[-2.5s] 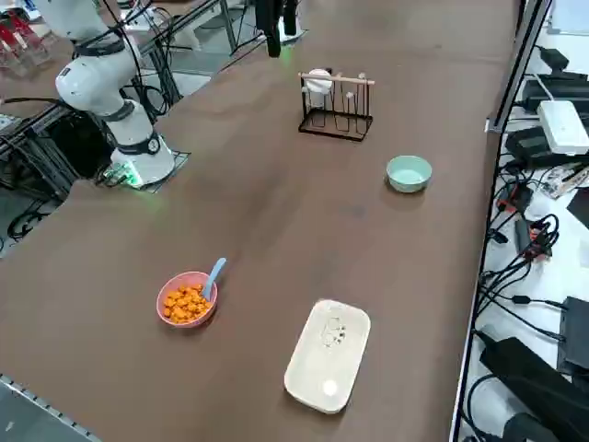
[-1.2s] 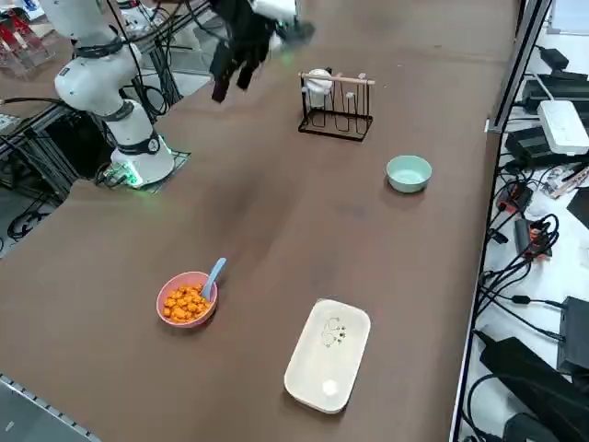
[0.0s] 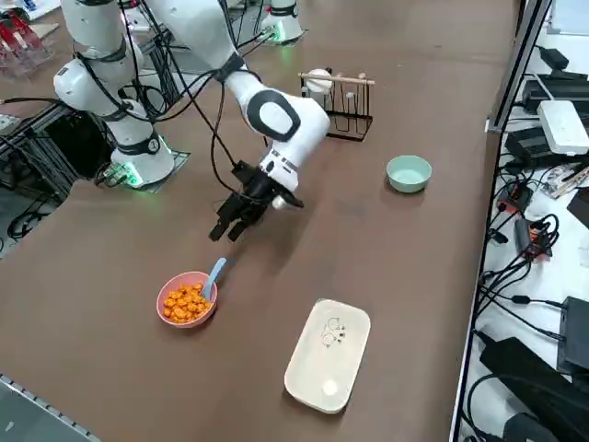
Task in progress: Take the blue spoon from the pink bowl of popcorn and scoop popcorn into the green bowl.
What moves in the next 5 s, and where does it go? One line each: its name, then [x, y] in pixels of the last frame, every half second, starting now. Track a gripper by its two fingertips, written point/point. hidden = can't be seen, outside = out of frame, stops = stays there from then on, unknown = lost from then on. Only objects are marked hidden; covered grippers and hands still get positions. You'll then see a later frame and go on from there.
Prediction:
gripper: [212, 238]/[231, 239] [211, 251]/[227, 254] [216, 260]/[228, 263] [213, 264]/[225, 267] [214, 266]/[220, 268] [214, 268]/[218, 269] [213, 268]/[215, 269] [211, 267]/[213, 268] stops

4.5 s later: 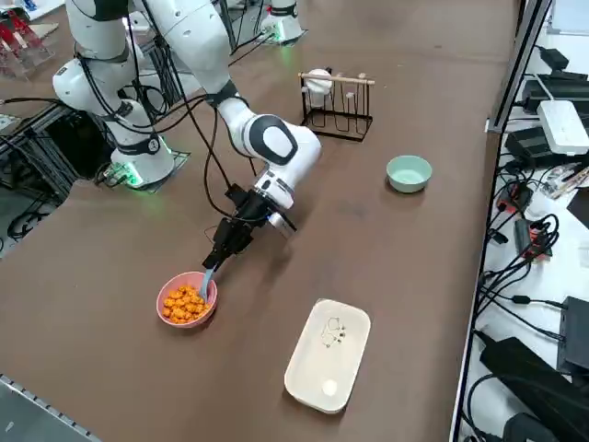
blue spoon: [205, 284] [204, 283] [202, 282] [203, 278] [203, 275] [203, 272] [219, 253] [249, 233] [292, 210] [331, 188] [358, 169]
orange popcorn piece: [195, 300] [194, 299] [192, 298] [193, 295] [193, 292] [193, 289] [209, 266] [240, 243] [285, 222] [326, 201] [355, 182]
orange popcorn piece: [201, 302] [200, 302] [199, 301] [198, 296] [198, 290] [198, 285] [214, 267] [245, 248] [290, 226] [331, 205] [359, 186]
gripper: [208, 267]/[210, 268] [208, 266]/[210, 267] [206, 264]/[208, 265] [209, 258]/[210, 259] [210, 252]/[212, 254] [215, 241]/[217, 244] [225, 228]/[227, 231] [257, 194]/[258, 198] [295, 167]/[296, 170] [337, 159]/[337, 163] [359, 141]/[359, 144]

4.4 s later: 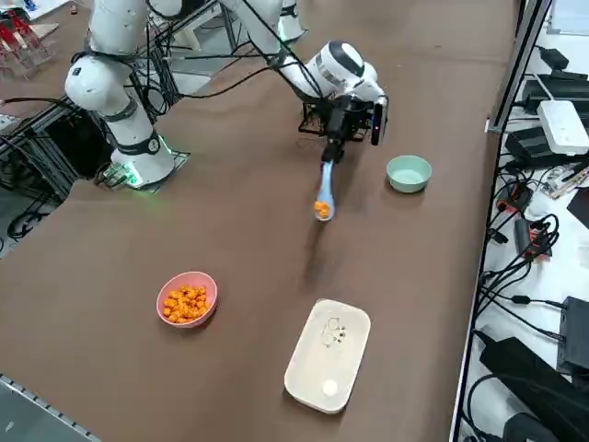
blue spoon: [325, 192] [351, 174] [377, 155] [392, 144] [397, 140] [399, 136] [401, 133] [398, 141] [398, 144] [400, 142] [394, 141]
orange popcorn piece: [318, 205] [348, 187] [377, 169] [393, 157] [398, 154] [400, 150] [403, 146] [399, 165] [397, 174] stops
orange popcorn piece: [324, 210] [352, 191] [381, 172] [397, 161] [401, 157] [404, 154] [407, 150] [416, 170] [421, 180] stops
gripper: [327, 162]/[327, 166] [356, 144]/[356, 148] [373, 127]/[372, 130] [389, 116]/[389, 119] [390, 114]/[390, 116] [389, 110]/[389, 112] [394, 109]/[394, 111] [391, 118]/[390, 120] [392, 122]/[392, 123] [395, 121]/[395, 121] [394, 116]/[394, 115]

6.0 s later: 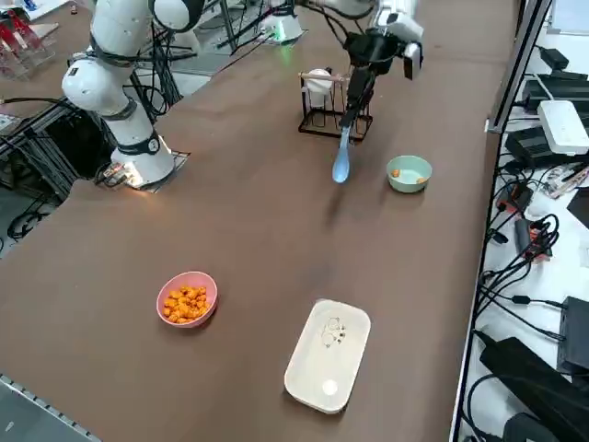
blue spoon: [342, 158] [303, 180] [264, 202] [240, 226] [215, 250] [196, 269] [194, 275] [202, 276] [202, 279] [199, 284] [199, 284]
gripper: [343, 128]/[344, 129] [307, 157]/[308, 159] [269, 172]/[270, 173] [244, 204]/[246, 206] [218, 226]/[220, 227] [193, 245]/[196, 245] [188, 252]/[200, 253] [192, 243]/[219, 244] [200, 228]/[231, 228] [218, 192]/[253, 184] [232, 131]/[264, 112]

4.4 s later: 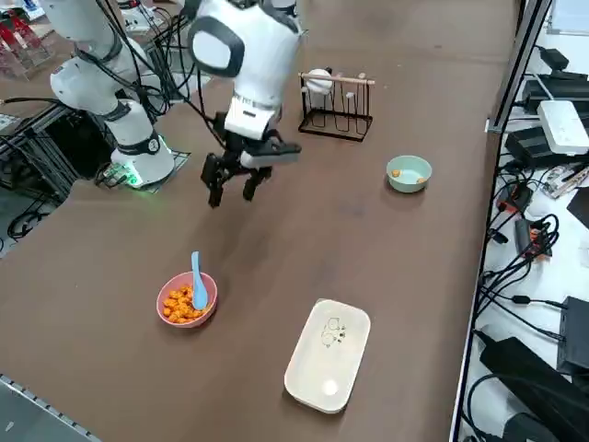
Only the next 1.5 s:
gripper: [213, 205]/[247, 199] [232, 144]/[265, 127] [257, 89]/[281, 66] [280, 54]/[296, 34]

